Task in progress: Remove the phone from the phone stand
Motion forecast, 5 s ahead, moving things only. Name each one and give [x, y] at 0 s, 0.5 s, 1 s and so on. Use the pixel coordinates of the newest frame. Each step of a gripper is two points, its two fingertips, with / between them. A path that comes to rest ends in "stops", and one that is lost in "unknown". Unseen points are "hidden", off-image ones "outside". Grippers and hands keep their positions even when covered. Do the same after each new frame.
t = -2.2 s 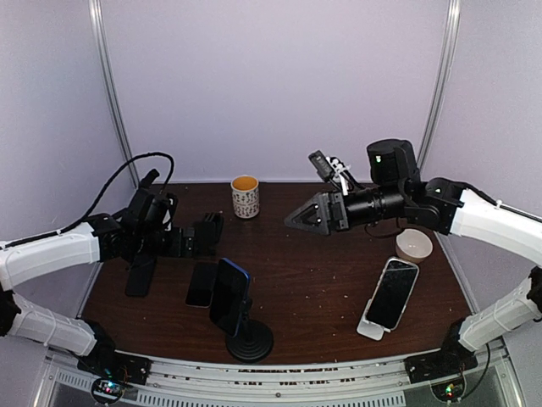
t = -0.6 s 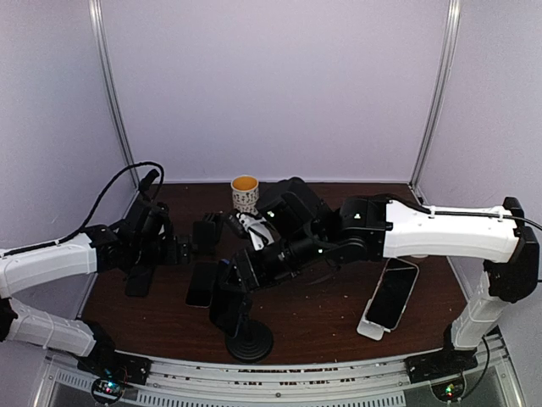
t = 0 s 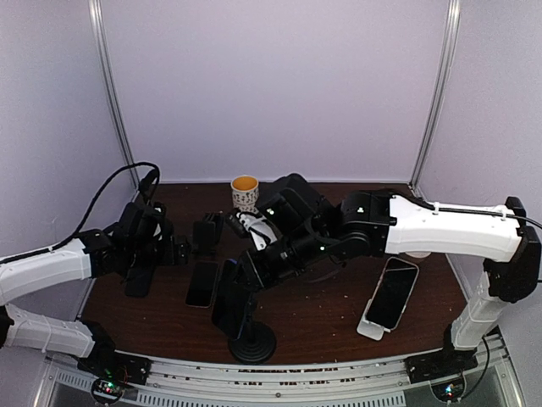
blue-edged black phone: [231, 298] [258, 278] [274, 256] [283, 268] [282, 278] stops
black round-base phone stand: [248, 323] [266, 302] [271, 282] [280, 291] [281, 301] [281, 302] [281, 302] [282, 301] [283, 300] stops
left gripper: [188, 259]/[188, 242] [195, 251]/[197, 233] [213, 248]/[215, 227] [227, 268]/[221, 241] [249, 291]/[243, 256] [262, 293]/[259, 254] [275, 297]/[270, 266] [283, 292]/[281, 276] [285, 289]/[284, 279] stops
right gripper: [231, 279]/[238, 270] [255, 258]/[261, 251] [269, 242]/[275, 235] [277, 254]/[282, 247] [276, 263]/[281, 256] [275, 265]/[280, 258] [275, 265]/[280, 258] [272, 259]/[277, 252] [266, 251]/[270, 245] [259, 252]/[263, 246] [258, 254]/[262, 248]

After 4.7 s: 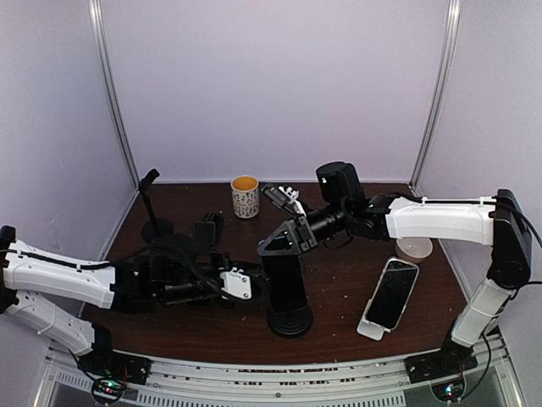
blue-edged black phone: [284, 276] [284, 278] [286, 279] [288, 278] [288, 281] [284, 278] [284, 268] [283, 250] [294, 224] [320, 214] [329, 220]
black round-base phone stand: [287, 299] [287, 301] [286, 302] [287, 302] [288, 302] [299, 301] [294, 298] [290, 295] [289, 291] [287, 282] [288, 279]
left gripper: [288, 289]/[286, 280] [287, 291]/[285, 281] [286, 290]/[285, 280] [284, 289]/[282, 276] [286, 291]/[284, 280] [290, 290]/[289, 281] [290, 286]/[288, 277] [289, 284]/[287, 274] [289, 281]/[287, 272] [292, 277]/[290, 267] [294, 274]/[291, 260]
right gripper: [257, 253]/[262, 247] [258, 255]/[262, 249] [261, 258]/[265, 252] [262, 257]/[267, 251] [262, 260]/[266, 254] [257, 256]/[261, 250] [258, 239]/[262, 233] [260, 214]/[264, 209] [273, 187]/[276, 183] [301, 180]/[305, 176] [311, 186]/[314, 182]

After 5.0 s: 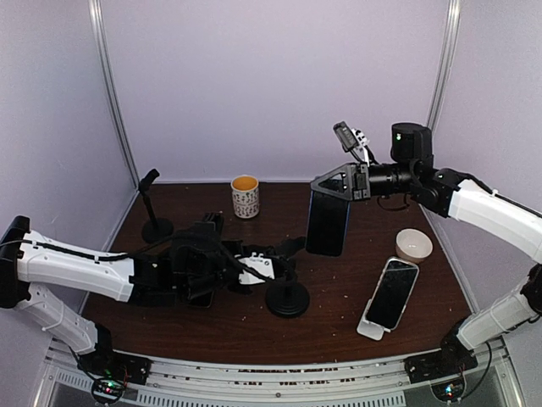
blue-edged black phone: [329, 220] [329, 220] [343, 214] [351, 210] [351, 211] [351, 214] [351, 215] [351, 215] [351, 215] [351, 215] [335, 228]
black round-base phone stand: [288, 279] [287, 279] [287, 279] [287, 278] [285, 275] [276, 261] [261, 228] [261, 213] stops
left gripper: [296, 274]/[293, 262] [274, 274]/[264, 228] [286, 270]/[280, 238] [293, 265]/[290, 248] [291, 264]/[288, 253] [281, 251]/[279, 243] [266, 221]/[263, 213] [266, 206]/[263, 198] [267, 202]/[265, 193] [274, 196]/[262, 184] [244, 200]/[247, 177]
right gripper: [311, 186]/[314, 181] [312, 187]/[315, 183] [328, 181]/[332, 177] [339, 177]/[342, 173] [339, 177]/[343, 174] [339, 180]/[342, 177] [339, 181]/[342, 178] [339, 181]/[342, 178] [339, 181]/[342, 178] [338, 181]/[341, 178] [319, 195]/[322, 191]

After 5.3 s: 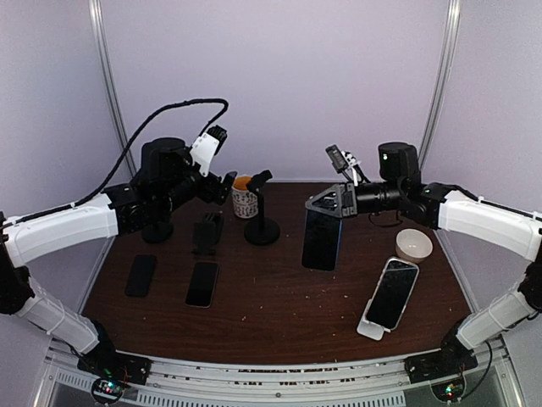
blue-edged black phone: [323, 237] [299, 248] [290, 251] [288, 253] [290, 254] [287, 254] [280, 261] [273, 274] [264, 281] [261, 285] [260, 288]
left gripper: [222, 203]/[235, 173] [238, 241]/[256, 218] [276, 270]/[294, 248] [287, 269]/[305, 251] [289, 268]/[307, 254] [286, 268]/[304, 255] [276, 270]/[296, 262] [262, 273]/[289, 275] [252, 278]/[280, 281] [246, 281]/[275, 283] [245, 283]/[276, 285]
right gripper: [305, 205]/[308, 201] [287, 220]/[291, 215] [280, 222]/[284, 218] [278, 225]/[283, 221] [280, 226]/[284, 222] [283, 222]/[286, 215] [299, 210]/[308, 213] [327, 195]/[346, 219] [354, 194]/[369, 222] [366, 195]/[379, 224] [367, 198]/[380, 227]

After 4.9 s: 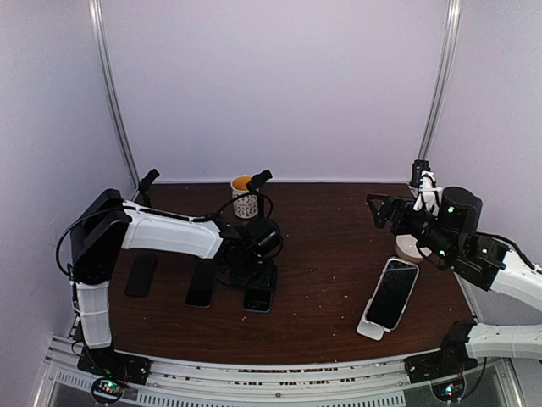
white-edged phone: [392, 293] [392, 293] [392, 293] [392, 293] [392, 293] [392, 293] [392, 293] [392, 293] [393, 293] [396, 287] [404, 249]
left gripper: [246, 283]/[275, 285] [238, 283]/[280, 286] [238, 281]/[280, 284] [239, 271]/[279, 273] [234, 267]/[272, 271] [228, 265]/[266, 270] [221, 265]/[259, 271] [218, 265]/[255, 271] [217, 265]/[255, 270] [218, 264]/[256, 268] [229, 262]/[257, 259]
right gripper: [367, 198]/[379, 227] [368, 200]/[381, 229] [366, 207]/[383, 233] [381, 222]/[400, 242] [399, 233]/[419, 246] [389, 265]/[421, 271] [382, 268]/[421, 279] [375, 271]/[420, 286] [377, 276]/[413, 287] [385, 267]/[419, 278] [394, 229]/[429, 240]

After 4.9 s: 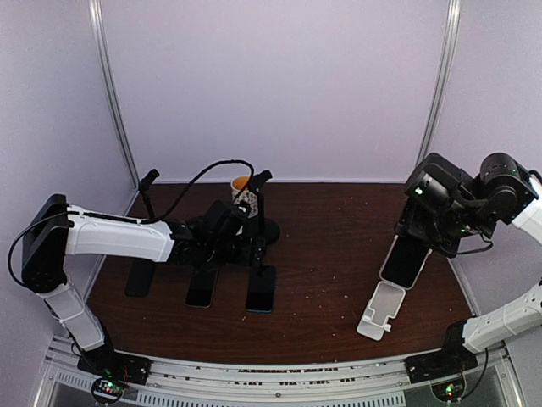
white-edged phone: [407, 254] [383, 218] [335, 226] [315, 259] [312, 278] [317, 283] stops
left gripper: [228, 262]/[258, 260] [235, 261]/[251, 249] [227, 252]/[239, 228] [215, 250]/[222, 223] stops
right gripper: [397, 232]/[432, 244] [368, 202]/[405, 209] [319, 211]/[355, 214] [298, 242]/[333, 245] [295, 262]/[329, 263] [301, 268]/[333, 269] [301, 270]/[336, 271] [306, 259]/[347, 262] [335, 235]/[376, 241] [370, 252]/[410, 265] [375, 272]/[417, 287]

